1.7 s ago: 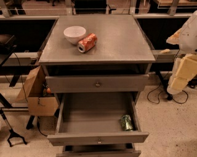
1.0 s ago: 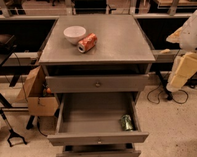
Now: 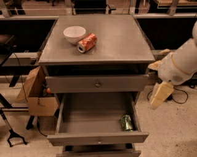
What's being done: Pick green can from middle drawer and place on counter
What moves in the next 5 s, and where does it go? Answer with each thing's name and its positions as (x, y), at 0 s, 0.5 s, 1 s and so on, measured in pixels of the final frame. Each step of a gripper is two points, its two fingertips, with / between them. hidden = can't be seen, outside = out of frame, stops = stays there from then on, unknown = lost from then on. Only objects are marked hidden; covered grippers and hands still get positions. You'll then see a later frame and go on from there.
green can: (127, 123) (127, 123) (127, 123) (127, 123) (127, 123) (127, 123) (127, 123) (127, 123) (127, 123) (127, 120) (124, 116)
robot gripper: (152, 108)/(149, 67) (139, 115)/(137, 78) (130, 117)/(129, 84) (127, 119)/(125, 88) (126, 123)/(124, 94) (130, 126)/(127, 98) (131, 128)/(127, 100) (130, 128)/(124, 101) (130, 130)/(122, 104) (130, 131)/(122, 107) (129, 130)/(121, 108)

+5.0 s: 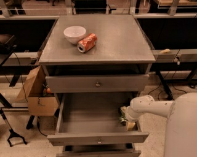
robot gripper: (129, 130)/(121, 108) (126, 126)/(120, 108) (128, 129)/(120, 109) (129, 130)/(121, 106) (129, 129)/(121, 104) (128, 128)/(120, 101) (128, 126)/(121, 101) (129, 124)/(123, 102) stops

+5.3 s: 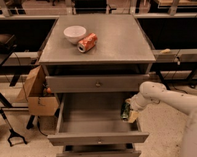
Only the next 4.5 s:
green can: (126, 112) (129, 103) (135, 90) (137, 72) (131, 55) (124, 47) (118, 43) stops
robot gripper: (130, 122)/(126, 101) (135, 114)/(129, 91) (142, 102)/(134, 77) (144, 85)/(136, 58) (137, 68)/(131, 40) (128, 60)/(127, 36) (119, 55)/(122, 33) (118, 54)/(121, 33) stops

